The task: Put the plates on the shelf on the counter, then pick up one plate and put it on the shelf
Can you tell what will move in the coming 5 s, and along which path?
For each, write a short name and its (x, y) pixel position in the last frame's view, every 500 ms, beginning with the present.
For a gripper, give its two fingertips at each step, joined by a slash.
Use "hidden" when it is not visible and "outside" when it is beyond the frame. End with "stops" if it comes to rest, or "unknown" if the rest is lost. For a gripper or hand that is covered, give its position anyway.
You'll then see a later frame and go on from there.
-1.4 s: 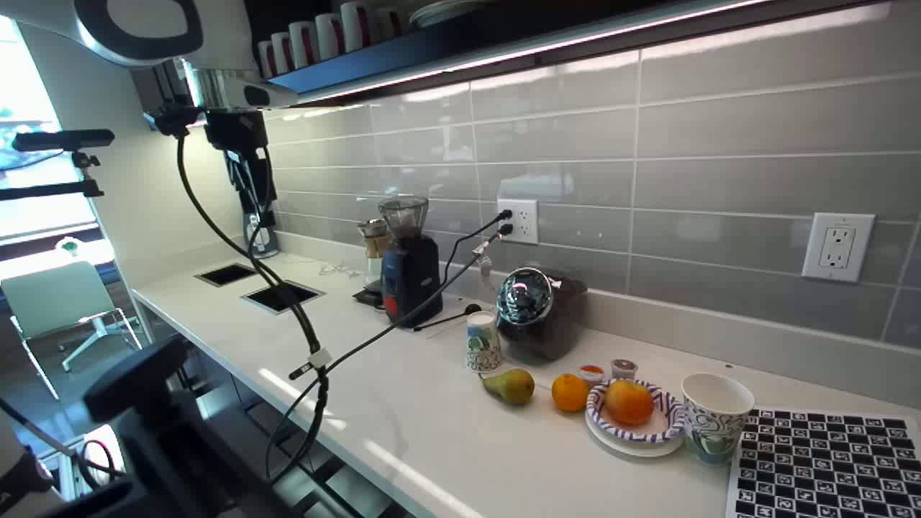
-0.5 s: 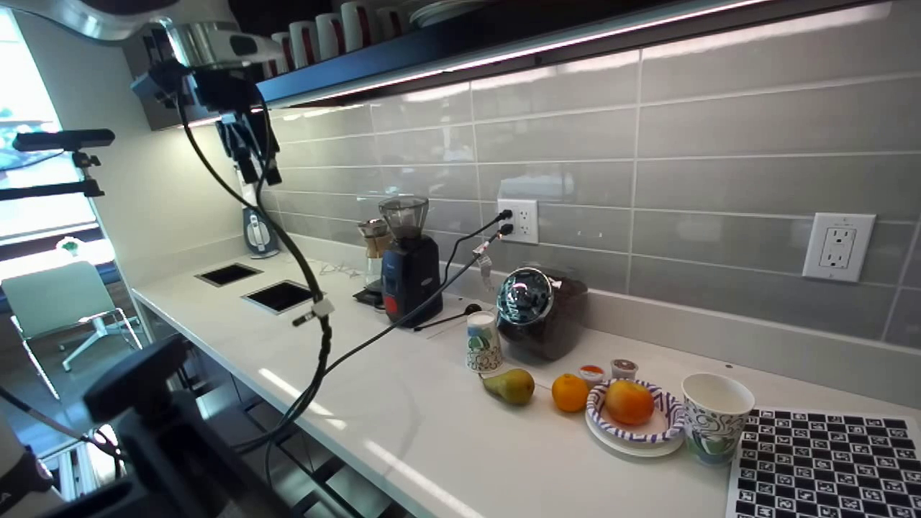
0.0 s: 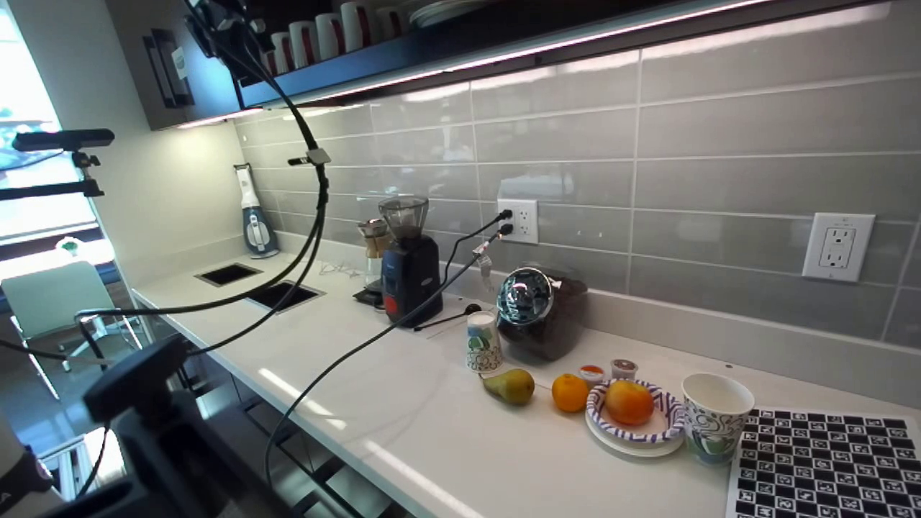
gripper: (270, 50)/(246, 76) (285, 30)/(259, 64) outside outside outside outside/(389, 20) outside/(397, 30) outside/(407, 27) (428, 6)/(421, 24) outside outside

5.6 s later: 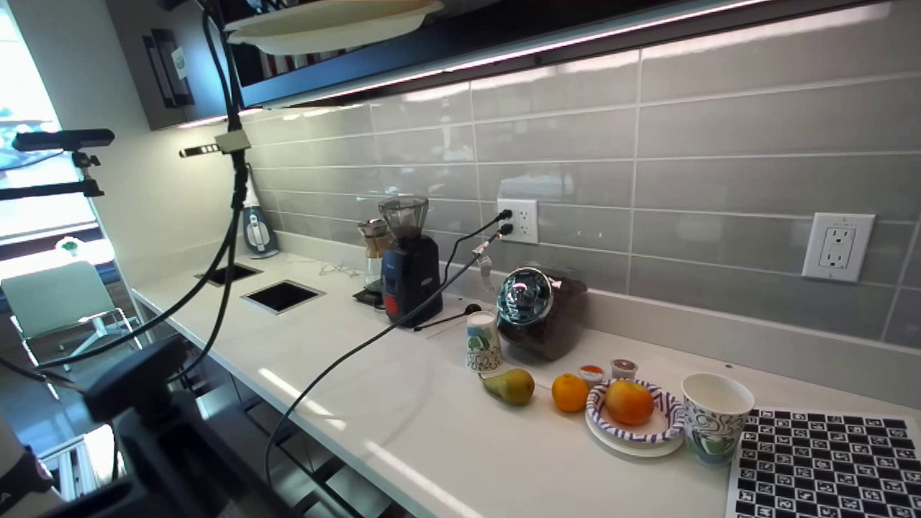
white paper plate: (334, 17) (349, 94) (364, 171) (402, 255) (413, 292) (421, 325) (431, 387) (439, 411) (443, 420) (447, 428) (451, 435)
white paper plate: (335, 26) (351, 105) (366, 184) (403, 267) (415, 303) (423, 335) (432, 394) (440, 417) (445, 425) (448, 432) (451, 438)
gripper: (308, 19)/(308, 22) (308, 25)/(308, 28) (344, 145)/(344, 147) (371, 232)/(370, 233) (373, 269)/(371, 270) (376, 285)/(374, 286) (393, 354)/(391, 355) (401, 375)/(399, 375) (416, 373)/(400, 377) (410, 363)/(377, 369) (393, 359)/(354, 362)

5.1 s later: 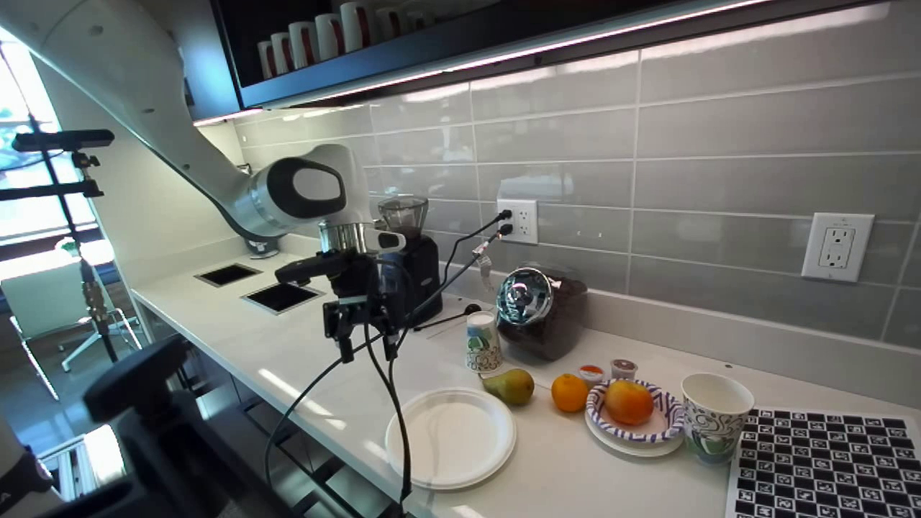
gripper: (392, 358)/(352, 361) (397, 399)/(348, 400) (397, 390)/(349, 393) (397, 405)/(353, 396) (426, 448)/(382, 416) (436, 471)/(393, 431) (437, 473)/(396, 432) (444, 478)/(419, 425) (454, 491)/(434, 431) (448, 501)/(431, 441) (440, 498)/(427, 438)

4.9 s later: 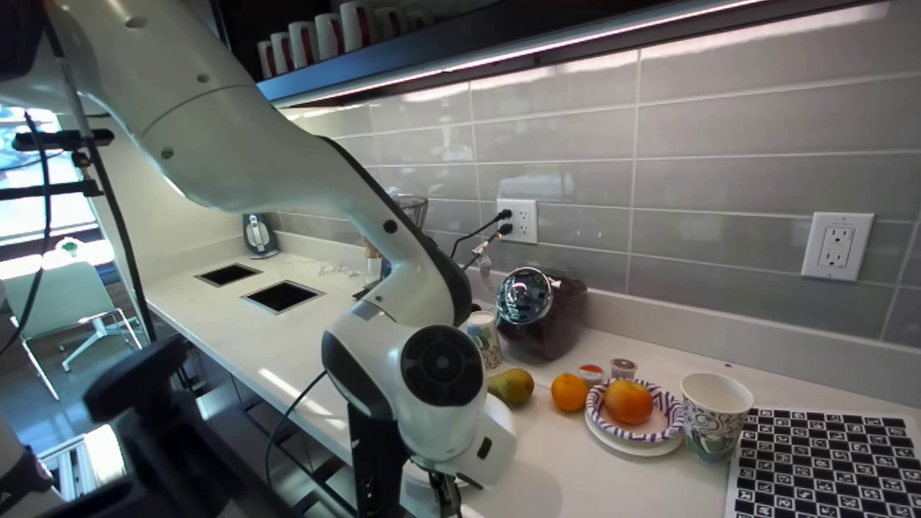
white paper plate: (452, 435) (453, 431) (454, 429) (455, 427) (454, 425) (452, 421) (450, 416) (446, 409) (445, 398) (445, 397) (426, 398)
white paper plate: (452, 437) (453, 434) (454, 431) (455, 430) (454, 428) (452, 425) (450, 422) (446, 420) stops
gripper: (440, 498)/(427, 438) (440, 489)/(428, 430) (444, 481)/(432, 422) (447, 475)/(435, 417) (452, 468)/(439, 410) (458, 442)/(447, 387) (463, 442)/(452, 387) (466, 433)/(460, 403) (467, 425)/(467, 421) (467, 426)/(466, 423) (474, 435)/(473, 431)

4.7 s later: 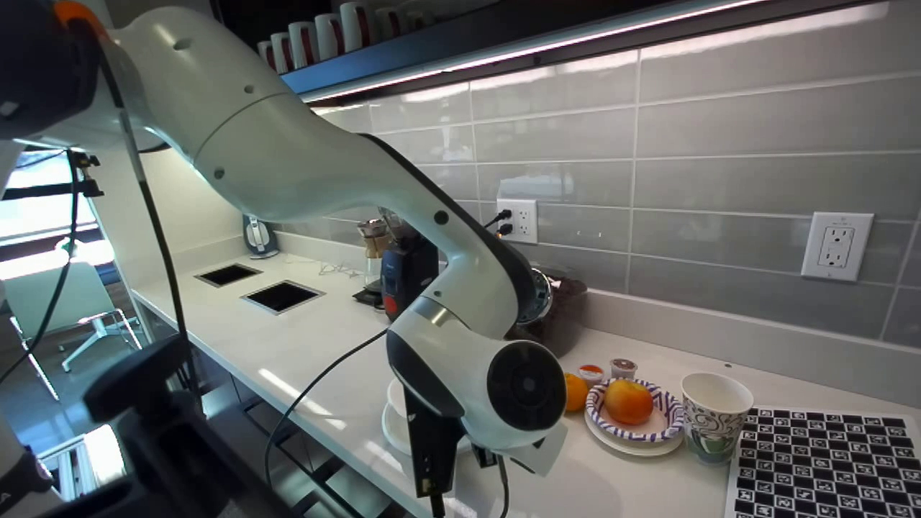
white paper plate: (446, 397) (417, 398) (387, 399) (328, 352) (291, 308) (276, 275) (262, 189) (288, 54) (293, 13) hidden hidden
gripper: (469, 428)/(469, 425) (471, 437)/(470, 434) (435, 419)/(433, 415) (381, 362)/(379, 359) (339, 288)/(336, 285) (338, 292)/(335, 290) (308, 175)/(305, 173) (327, 29)/(324, 27) (332, 11)/(329, 8) outside outside

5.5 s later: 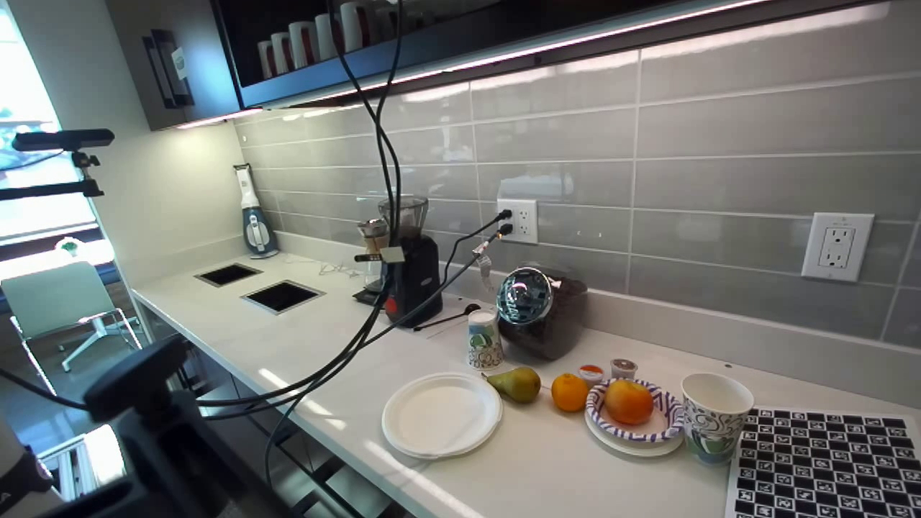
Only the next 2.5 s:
white paper plate: hidden (433, 2) (438, 9) (438, 15) stops
gripper: outside outside (450, 23)/(450, 20) (443, 17)/outside outside outside

